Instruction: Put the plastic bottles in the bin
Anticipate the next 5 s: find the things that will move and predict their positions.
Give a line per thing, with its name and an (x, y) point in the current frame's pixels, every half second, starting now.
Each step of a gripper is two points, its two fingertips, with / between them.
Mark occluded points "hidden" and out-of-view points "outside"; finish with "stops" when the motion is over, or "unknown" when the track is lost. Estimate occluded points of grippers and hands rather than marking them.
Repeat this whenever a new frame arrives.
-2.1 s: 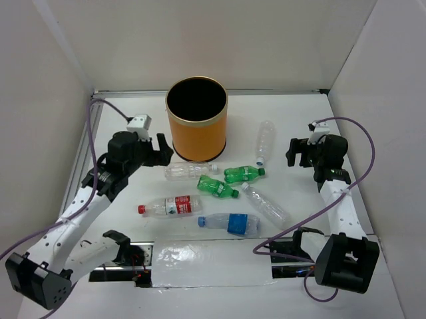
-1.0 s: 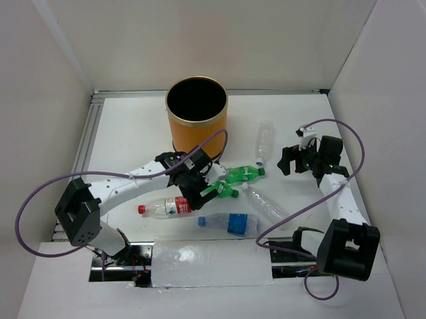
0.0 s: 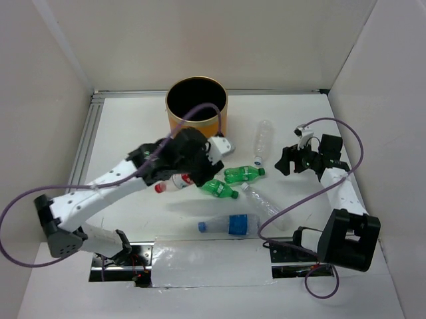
red-label plastic bottle: (185, 179) (198, 71) (191, 102) (192, 111) (192, 114) stops
clear plastic bottle: (263, 142) (263, 142) (263, 142) (268, 129) (245, 68) (198, 84) (208, 104) (202, 106) stops
blue-label plastic bottle: (230, 225) (230, 225) (230, 225) (230, 225) (230, 225) (231, 225) (235, 216) (227, 158) (202, 66) (207, 90) (207, 110)
clear plastic bottle: (266, 205) (266, 205) (266, 205) (266, 205) (266, 205) (266, 205) (267, 203) (272, 199) (272, 202) (271, 199) (267, 180)
robot's left gripper: (205, 164)/(213, 177) (204, 47)/(218, 57) (194, 80)/(207, 86) (194, 114)/(212, 133) (224, 211)/(231, 234) (226, 213)/(232, 235) (239, 222)/(240, 226) (229, 157)/(231, 160) (202, 59)/(206, 60) (196, 77)/(216, 81) (169, 117)/(183, 120)
robot's right gripper: (276, 165)/(291, 159) (269, 143)/(284, 139) (257, 138)/(274, 139) (262, 133)/(268, 134) (234, 49)/(240, 41) (181, 87)/(189, 75) (263, 85)/(272, 76) (282, 155)/(294, 145) (280, 181)/(287, 165) (267, 209)/(267, 189) (266, 201)/(267, 189)

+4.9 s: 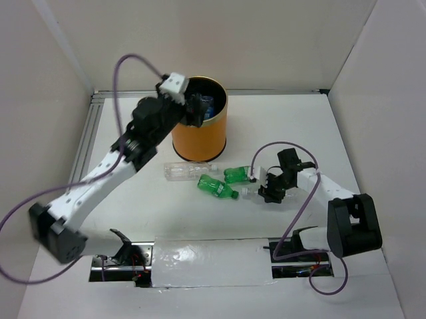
clear plastic bottle: (270, 195) (250, 132) (198, 82) (183, 109) (180, 113) (180, 113) hidden hidden (180, 112) stops
clear plastic bottle: (190, 171) (190, 171) (190, 171) (190, 171) (194, 159) (202, 132) (202, 112) (206, 106) stops
green plastic bottle: (244, 174) (244, 174) (244, 174) (244, 174) (244, 174) (244, 174) (244, 174) (244, 171) (234, 141) (200, 86) (187, 104)
green plastic bottle: (218, 187) (218, 187) (218, 187) (218, 187) (220, 189) (224, 194) (224, 194) (224, 194) (225, 194) (226, 194) (228, 195)
robot's left gripper: (183, 96)/(206, 105) (165, 160)/(183, 165) (179, 152)/(192, 169) (188, 161)/(194, 180) (195, 164)/(198, 174) (201, 117)/(209, 128) (204, 84)/(221, 92) (189, 101)/(192, 103) (191, 193)/(209, 189) (200, 193)/(217, 187) (217, 188)/(235, 181)
robot's right gripper: (266, 201)/(267, 191) (249, 135)/(252, 119) (182, 83)/(185, 71) (196, 83)/(204, 73) (253, 108)/(256, 103) (258, 177)/(264, 161) (249, 180)/(253, 161) (241, 185)/(241, 168) (238, 143)/(240, 127) (189, 97)/(193, 80) (215, 105)/(226, 86)

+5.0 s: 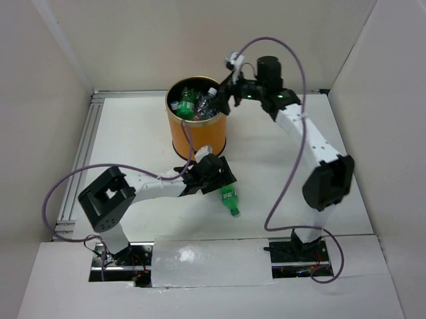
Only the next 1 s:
green plastic bottle: (228, 195) (231, 195) (206, 88)
robot's left gripper: (217, 187)/(235, 180) (227, 190)/(238, 190) (206, 83)/(220, 83)
robot's right gripper: (209, 104)/(219, 86) (275, 130)/(276, 129) (279, 165)/(280, 165)

